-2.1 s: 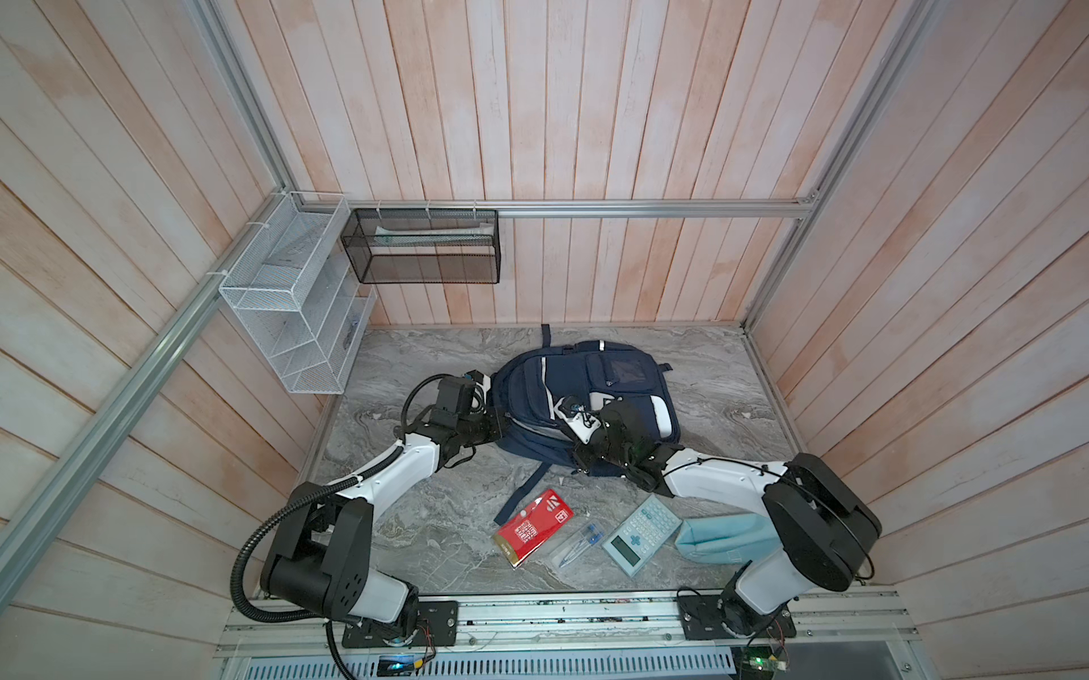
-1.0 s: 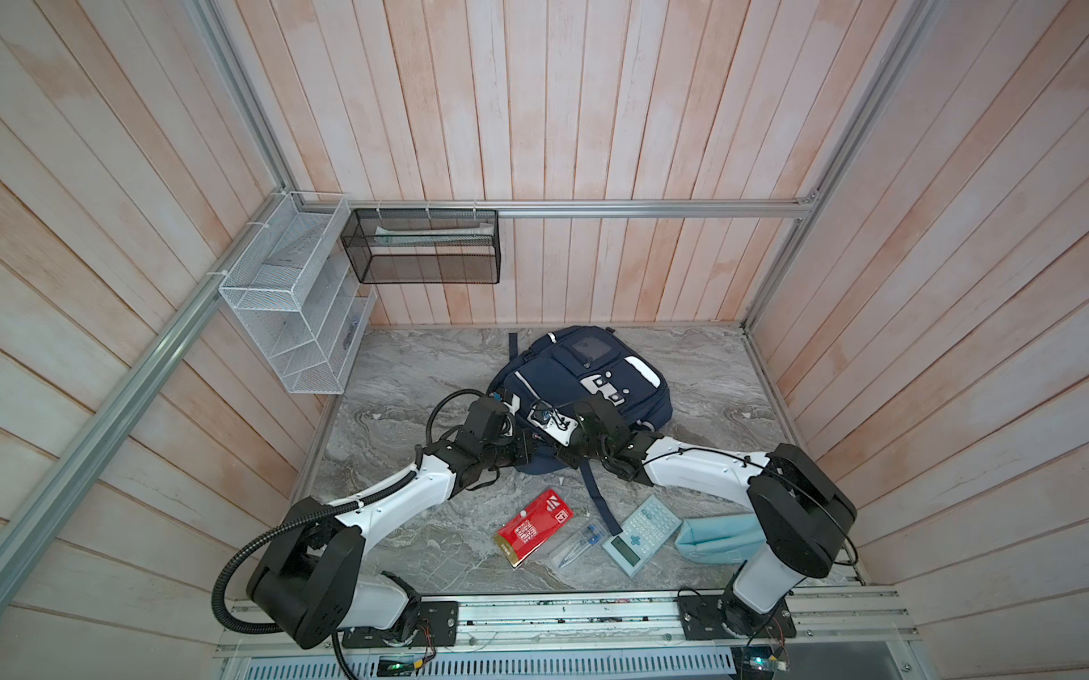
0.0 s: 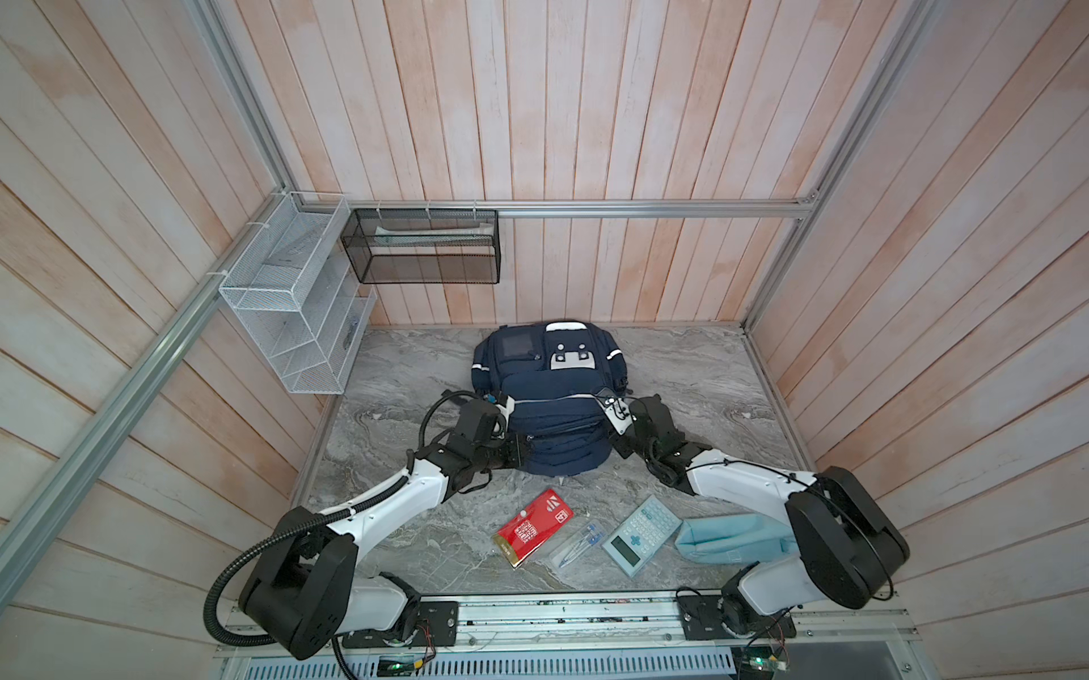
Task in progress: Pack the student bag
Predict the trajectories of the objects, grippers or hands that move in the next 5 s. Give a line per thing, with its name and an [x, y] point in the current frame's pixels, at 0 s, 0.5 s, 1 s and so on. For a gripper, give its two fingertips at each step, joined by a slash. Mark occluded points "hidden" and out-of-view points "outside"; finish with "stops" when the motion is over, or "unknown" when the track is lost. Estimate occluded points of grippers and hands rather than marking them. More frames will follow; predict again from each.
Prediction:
clear plastic case: [575, 546] [575, 546] [575, 546] [575, 546] [575, 546] [575, 546] [575, 546] [575, 546] [574, 547] [561, 559] [533, 585]
robot's left gripper: [529, 446]/[530, 446] [544, 452]/[545, 452] [528, 447]/[529, 447] [500, 417]/[501, 417] [515, 436]/[515, 436] [518, 440]/[519, 440] [491, 430]/[492, 430] [467, 436]/[496, 429] [522, 453]/[549, 460] [533, 463]/[557, 471] [513, 458]/[537, 461]
robot's right gripper: [607, 422]/[619, 412] [552, 444]/[562, 426] [553, 443]/[553, 442] [587, 425]/[587, 424] [584, 436]/[595, 421] [551, 441]/[552, 441] [582, 445]/[583, 443] [568, 459]/[584, 439] [575, 492]/[598, 483] [560, 543]/[589, 537] [548, 547]/[572, 527]

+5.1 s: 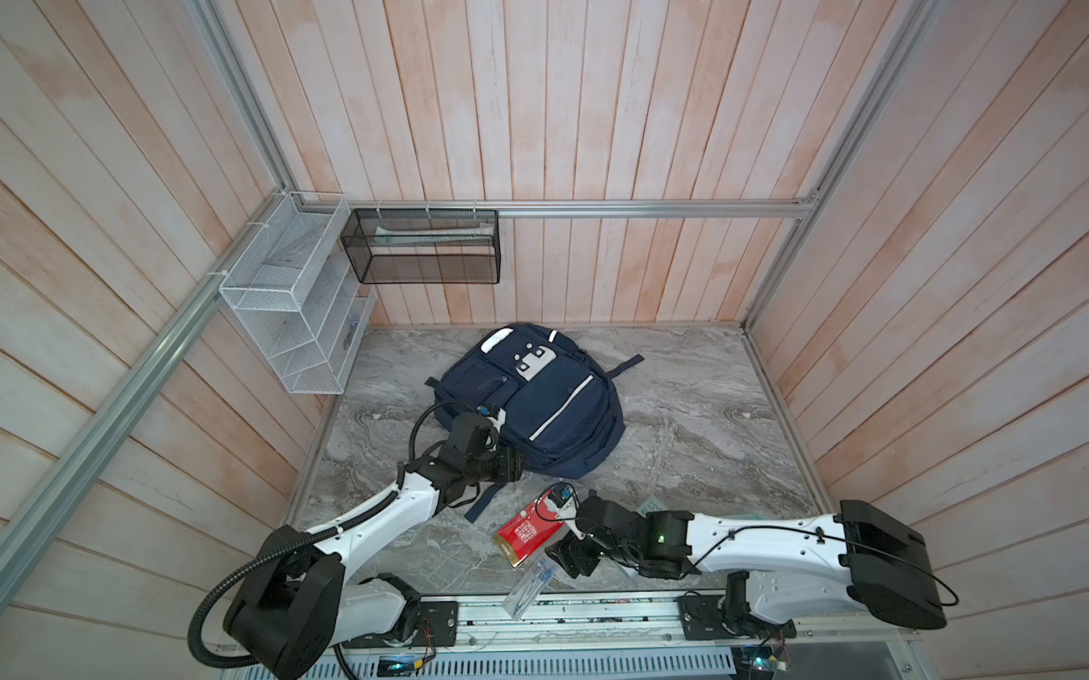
clear plastic case: [529, 588] [528, 590] [528, 592] [524, 584] [542, 554] [599, 478] [641, 425] [630, 419] [607, 413] hidden hidden
robot's left gripper: [504, 459]/[528, 460] [482, 451]/[506, 449] [482, 452]/[505, 449] [482, 451]/[505, 448] [483, 453]/[505, 450] [521, 421]/[549, 430] [551, 415]/[579, 437] [560, 405]/[561, 406] [550, 368]/[551, 369] [546, 366]/[547, 366] [534, 406]/[547, 406]
robot's right gripper: [547, 551]/[568, 525] [538, 564]/[532, 520] [548, 595]/[531, 555] [541, 587]/[529, 562] [555, 562]/[550, 542] [593, 479]/[603, 463] [637, 444]/[653, 439] [632, 443]/[647, 439] [575, 415]/[588, 412] [521, 399]/[546, 399] [581, 458]/[610, 450]

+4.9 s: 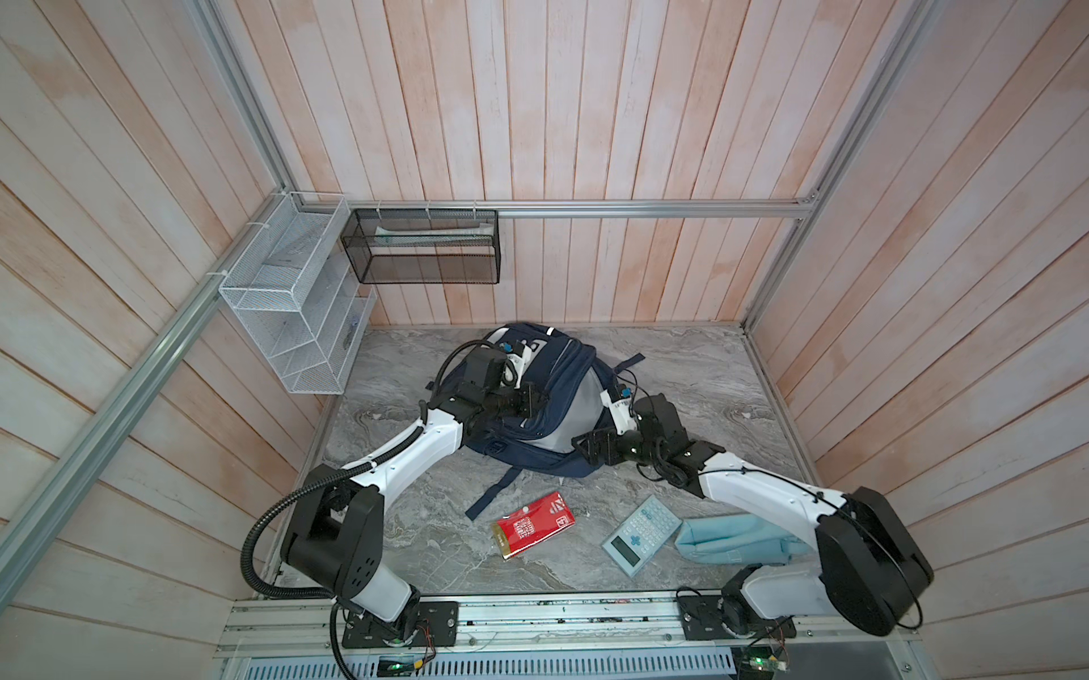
flat red packet: [533, 524] [533, 524] [533, 524] [538, 519] [566, 486] [629, 436] [656, 413] [621, 399] [577, 379] hidden hidden
robot's left gripper: [541, 396]/[549, 396] [512, 476]/[520, 476] [499, 534]/[499, 534] [511, 530]/[512, 530] [516, 481]/[538, 481] [558, 397]/[585, 411] [575, 410]/[583, 416] [559, 368]/[560, 369] [555, 362]/[556, 362] [558, 366]/[559, 366] [570, 387]/[571, 387]
robot's right gripper: [572, 442]/[601, 434] [569, 507]/[592, 502] [556, 516]/[575, 514] [556, 517]/[563, 517] [580, 483]/[581, 483] [676, 425]/[676, 425] [676, 420]/[677, 420] [638, 410]/[638, 410] [579, 385]/[579, 385] [550, 383]/[562, 391] [631, 394]/[652, 409]

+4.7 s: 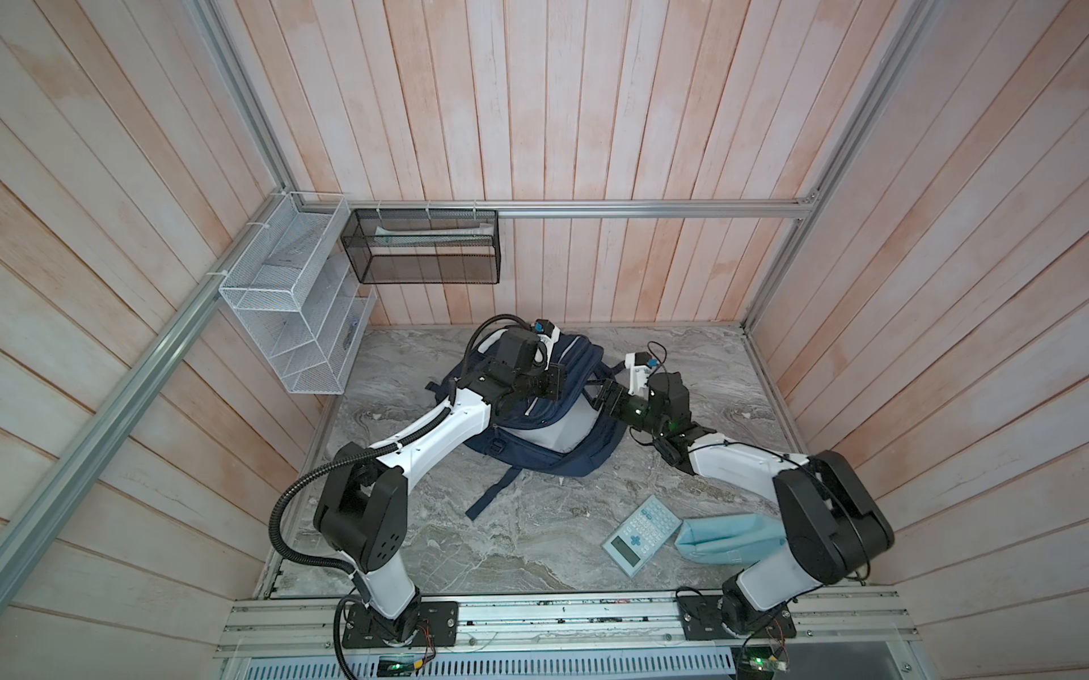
light blue fabric pouch: [742, 539] [742, 539] [743, 544] [744, 550] [706, 498] [644, 413] [595, 385] hidden hidden hidden hidden
robot's left gripper: [565, 375]/[566, 375] [571, 388]/[571, 388] [570, 393]/[571, 393] [566, 393]/[567, 393] [562, 390]/[563, 390] [550, 370]/[551, 370] [547, 358]/[548, 358] [551, 358]/[552, 358] [558, 367]/[559, 367] [550, 387]/[576, 384] [486, 397]/[505, 382]
robot's right gripper: [579, 385]/[598, 395] [654, 418]/[680, 442] [694, 502]/[728, 538] [700, 546]/[720, 567] [704, 506]/[704, 506] [638, 415]/[638, 415] [549, 397]/[549, 397] [524, 383]/[524, 383] [563, 387]/[569, 392] [601, 408]/[617, 413] [554, 443]/[583, 437]

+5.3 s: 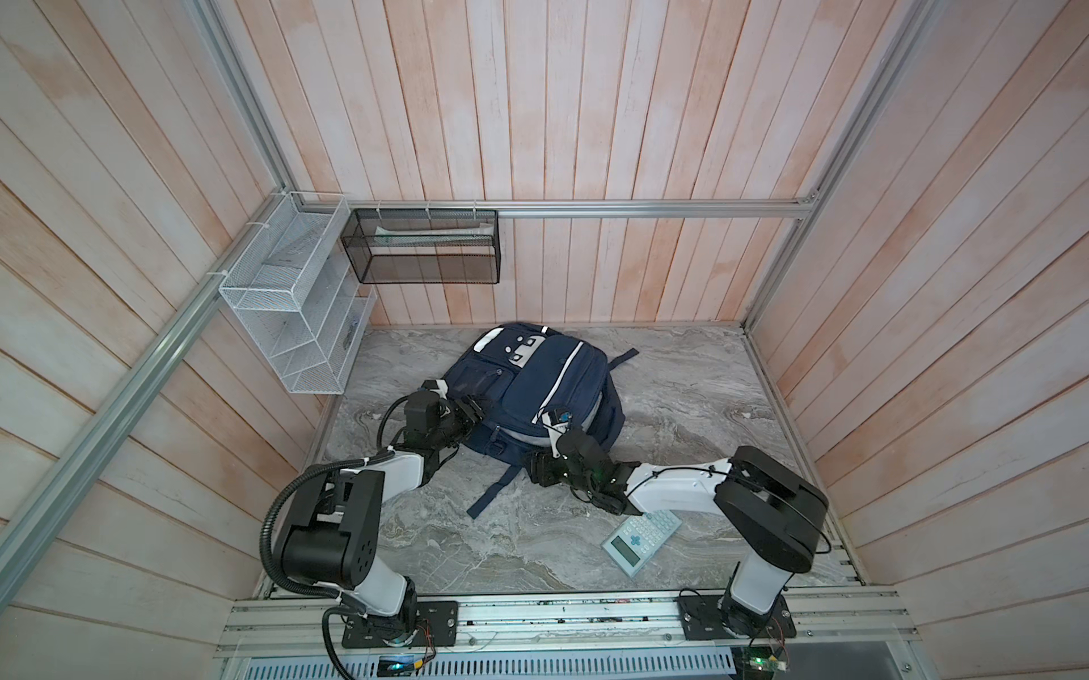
navy blue backpack: [533, 396] [533, 396] [533, 390] [534, 384] [541, 388] [556, 396] [560, 398] stops
robot's left gripper: [479, 415]/[491, 400] [490, 412]/[497, 403] [488, 419]/[496, 410] [486, 419]/[497, 407] [505, 406]/[505, 405] [526, 430]/[527, 429] [533, 429]/[534, 428] [535, 432]/[535, 431] [530, 432]/[530, 431] [533, 436]/[533, 435] [535, 439]/[536, 438]
robot's right gripper: [521, 457]/[542, 452] [500, 449]/[520, 444] [506, 426]/[508, 425] [525, 435]/[526, 435] [524, 452]/[525, 452] [540, 457]/[546, 456] [530, 451]/[545, 449] [539, 447]/[543, 447] [561, 452]/[561, 452] [604, 452]/[605, 452] [607, 455]/[612, 455]

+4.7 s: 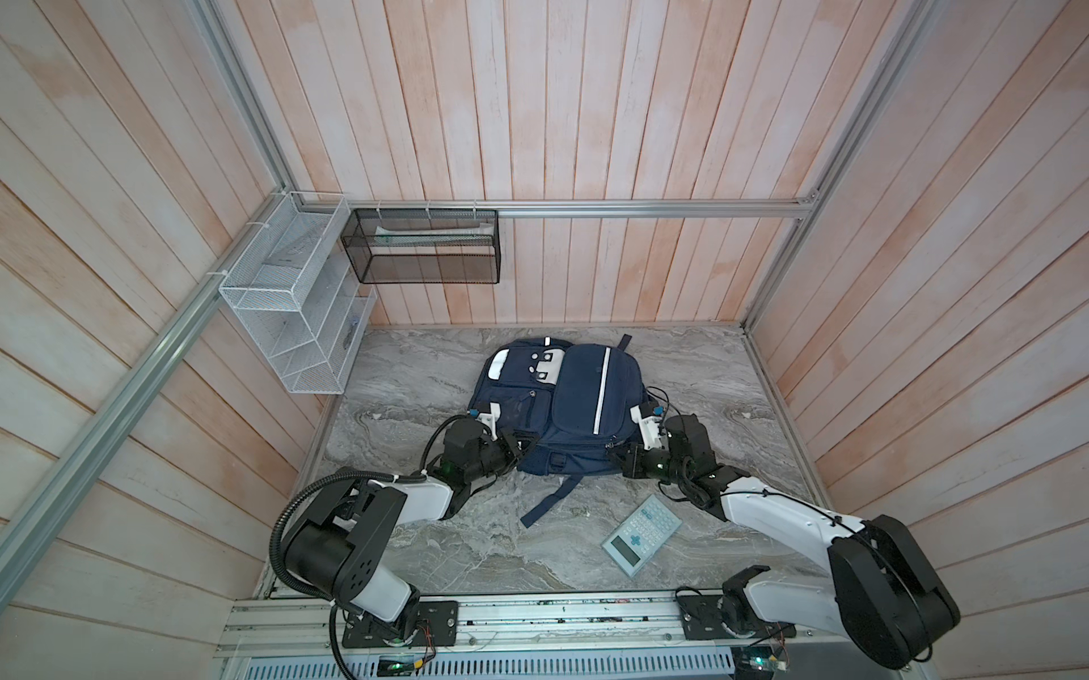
robot's left gripper: [536, 438]/[536, 437] [535, 439]/[536, 438] [534, 439]/[534, 438] [530, 436]/[531, 435] [530, 429]/[530, 429] [498, 420]/[508, 409] [544, 431]/[548, 426] [549, 437]/[550, 437] [533, 438]/[534, 438] [514, 436]/[514, 436] [476, 407]/[487, 392]
robot's right gripper: [610, 452]/[611, 452] [601, 450]/[613, 450] [597, 456]/[600, 456] [607, 447]/[608, 447] [610, 441]/[611, 441] [564, 442]/[565, 442] [554, 447]/[554, 447] [576, 451]/[577, 450] [606, 446]/[607, 446] [628, 426]/[628, 426] [573, 457]/[574, 457]

